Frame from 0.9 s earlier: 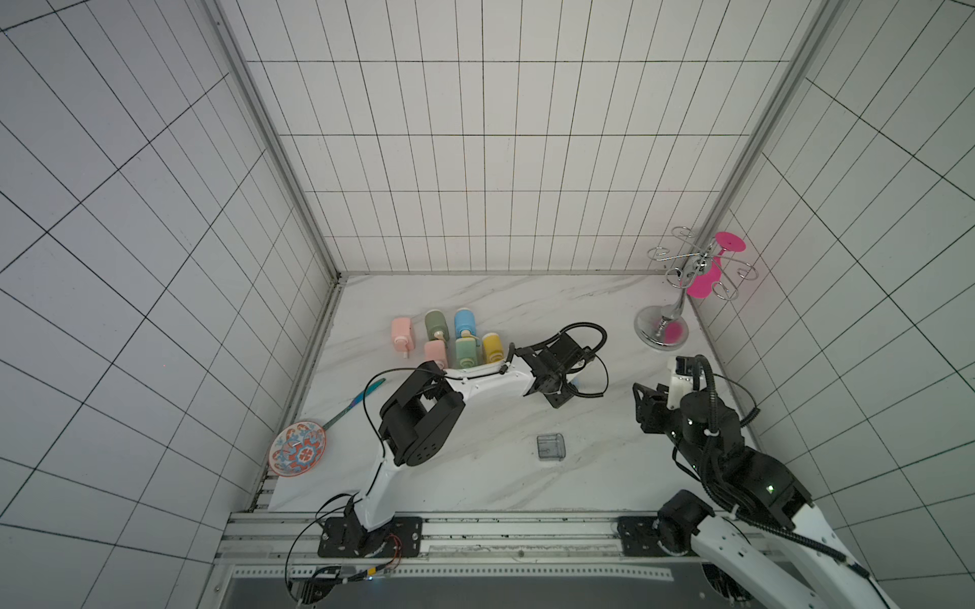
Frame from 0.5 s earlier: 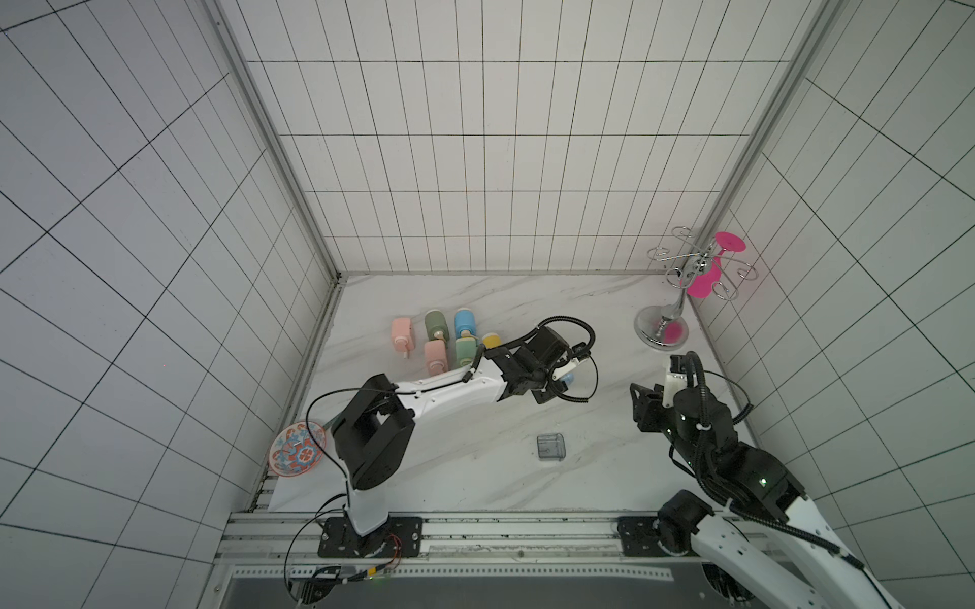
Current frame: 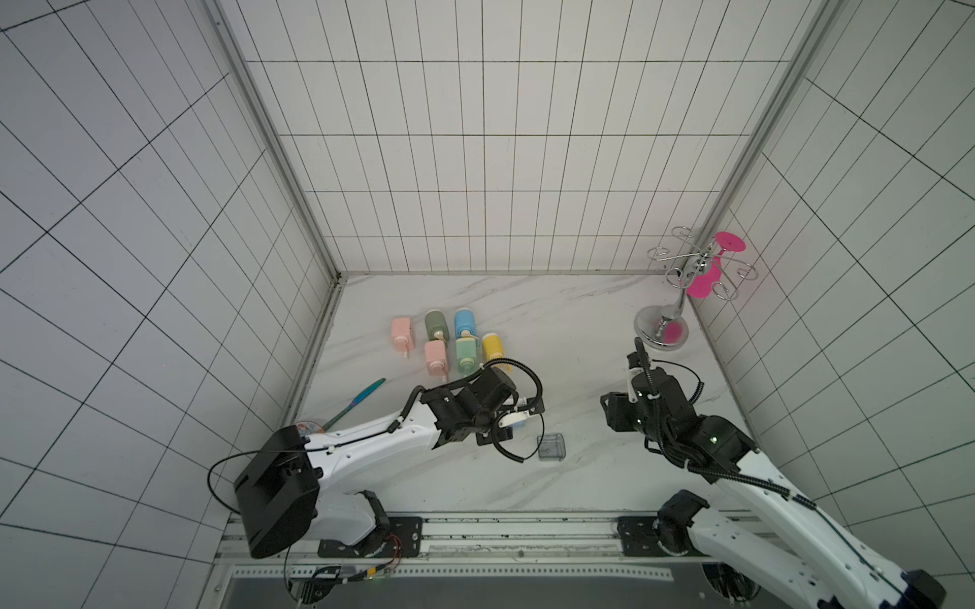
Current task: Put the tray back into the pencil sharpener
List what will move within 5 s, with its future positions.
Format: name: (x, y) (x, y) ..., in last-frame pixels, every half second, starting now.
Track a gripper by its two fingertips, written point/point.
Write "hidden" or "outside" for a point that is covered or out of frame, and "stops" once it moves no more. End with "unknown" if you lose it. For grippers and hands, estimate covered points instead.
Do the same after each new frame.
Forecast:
blue pencil sharpener: (513, 419) (521, 445) (529, 448) (535, 447) stops
left gripper: (509, 434)/(516, 407) (515, 458)/(521, 431) (523, 461)/(529, 434) (529, 460)/(535, 433) stops
right gripper: (602, 399)/(608, 411) (571, 417)/(576, 425) (564, 429)/(568, 435) (558, 437)/(563, 442) (554, 441)/(559, 445) (552, 442)/(556, 447) (556, 439)/(559, 445) (565, 443)/(570, 449) (548, 449)/(553, 455) (557, 439)/(562, 445) (547, 445)/(551, 451)

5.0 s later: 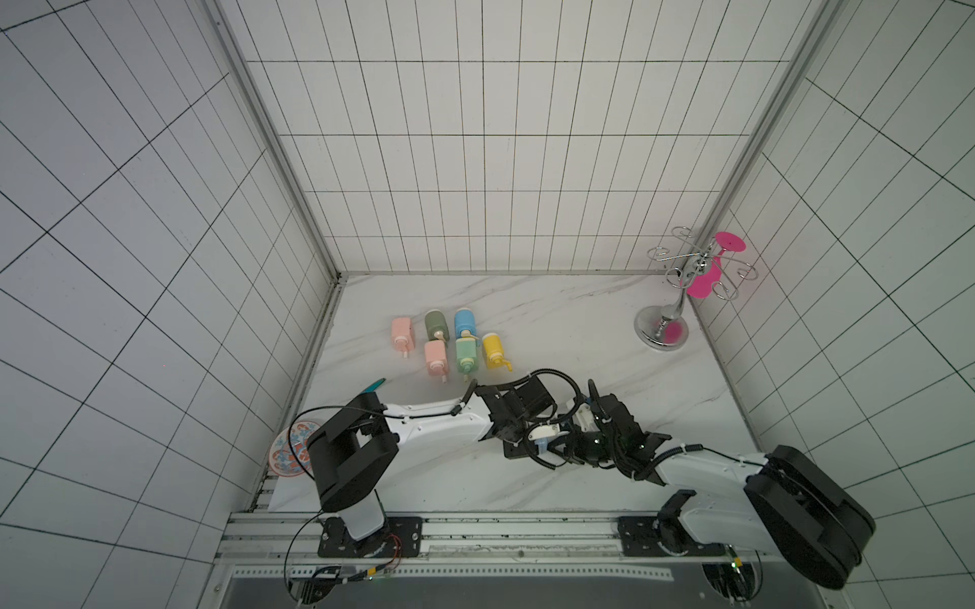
blue pencil sharpener: (541, 442) (547, 410) hidden (538, 359) (535, 354) stops
clear plastic tray: (544, 443) (551, 411) hidden (539, 365) (536, 361) stops
left gripper: (535, 455)/(539, 428) (542, 423)/(551, 399) (557, 388)/(572, 376) (541, 369)/(562, 364) (525, 361)/(548, 357) (523, 359)/(548, 355) (521, 359)/(550, 354) (527, 350)/(559, 346) (502, 347)/(529, 347) (398, 357)/(430, 360) (379, 361)/(406, 361)
right gripper: (547, 445)/(551, 451) (599, 413)/(605, 423) (622, 408)/(620, 429) (634, 407)/(629, 433) (635, 408)/(631, 434) (635, 408)/(631, 434) (635, 408)/(631, 434) (635, 409)/(631, 435) (642, 403)/(636, 430) (650, 375)/(641, 402) (640, 360)/(634, 381)

